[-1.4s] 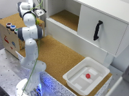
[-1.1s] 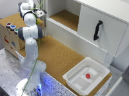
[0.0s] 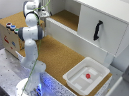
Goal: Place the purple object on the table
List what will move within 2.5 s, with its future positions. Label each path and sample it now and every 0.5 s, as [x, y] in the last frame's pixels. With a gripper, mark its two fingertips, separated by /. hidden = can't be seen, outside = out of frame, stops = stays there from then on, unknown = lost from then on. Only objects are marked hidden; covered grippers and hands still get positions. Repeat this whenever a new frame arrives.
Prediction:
gripper: [40, 20]/[37, 21] [47, 27]/[44, 26] [49, 35]/[47, 34] [50, 41]/[49, 40] [51, 43]/[49, 42] [52, 43]/[49, 41]

